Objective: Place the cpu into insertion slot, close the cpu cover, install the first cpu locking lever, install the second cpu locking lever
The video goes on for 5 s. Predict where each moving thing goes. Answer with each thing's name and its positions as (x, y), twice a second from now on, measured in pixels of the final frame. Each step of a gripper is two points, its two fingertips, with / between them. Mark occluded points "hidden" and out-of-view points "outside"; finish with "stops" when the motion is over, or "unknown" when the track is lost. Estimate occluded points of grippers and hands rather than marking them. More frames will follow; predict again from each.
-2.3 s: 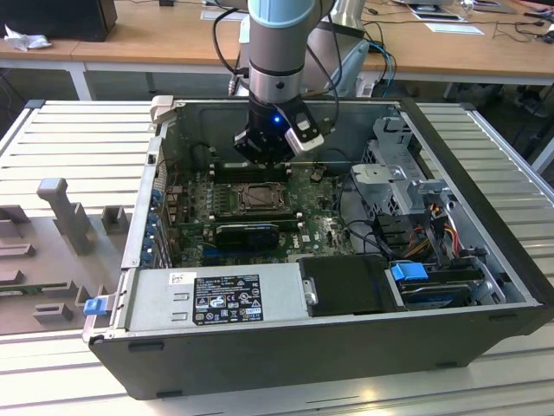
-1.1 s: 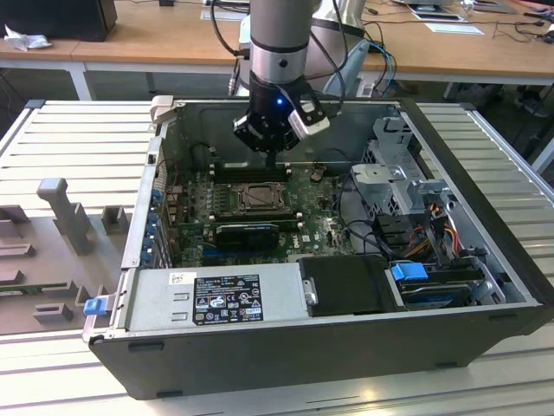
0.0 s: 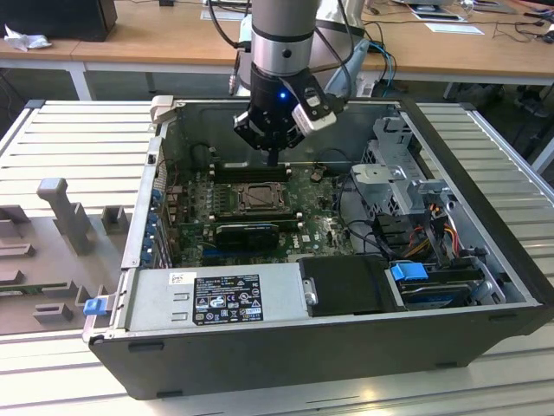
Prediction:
gripper: (272, 165)/(272, 165) (274, 173)/(273, 173) (274, 178)/(273, 178) (273, 185)/(273, 185) (272, 191)/(272, 191) (269, 194)/(269, 194) (265, 199)/(265, 199) (256, 202)/(256, 202) (254, 207)/(254, 207) (250, 207)/(250, 207) (245, 209)/(245, 209)

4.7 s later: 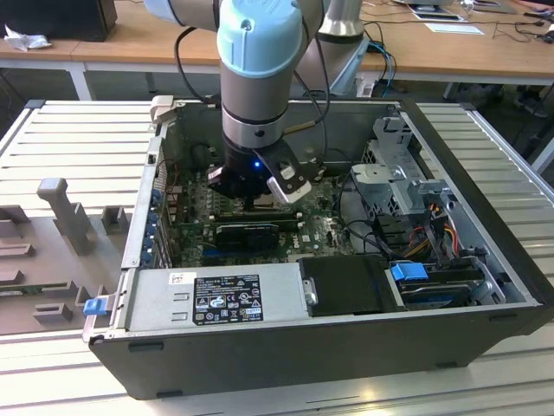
gripper: (248, 208)/(248, 208) (244, 210)/(244, 210) (243, 212)/(243, 212) (241, 211)/(240, 212) (238, 212)/(238, 212) stops

